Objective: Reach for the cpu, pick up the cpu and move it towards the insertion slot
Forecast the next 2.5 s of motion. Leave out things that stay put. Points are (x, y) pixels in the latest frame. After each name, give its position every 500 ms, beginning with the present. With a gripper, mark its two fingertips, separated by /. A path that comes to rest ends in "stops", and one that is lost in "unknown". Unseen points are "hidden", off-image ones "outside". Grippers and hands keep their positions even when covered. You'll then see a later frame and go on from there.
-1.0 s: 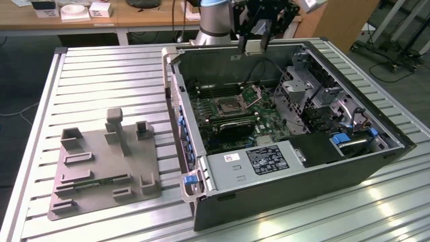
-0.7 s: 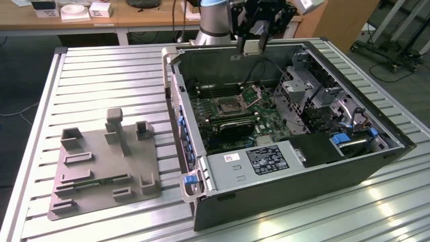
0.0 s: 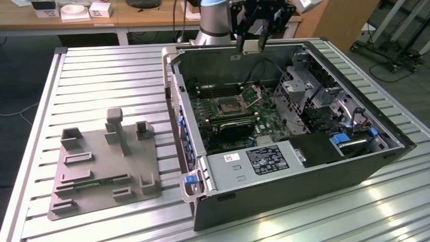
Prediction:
silver square CPU: (251, 46) (251, 46) (251, 46) (249, 45) (246, 43) (244, 42)
gripper: (272, 75)/(254, 76) (272, 75)/(254, 76) (272, 75)/(254, 76) (270, 72)/(252, 74) (266, 69)/(249, 70) (264, 68)/(247, 70)

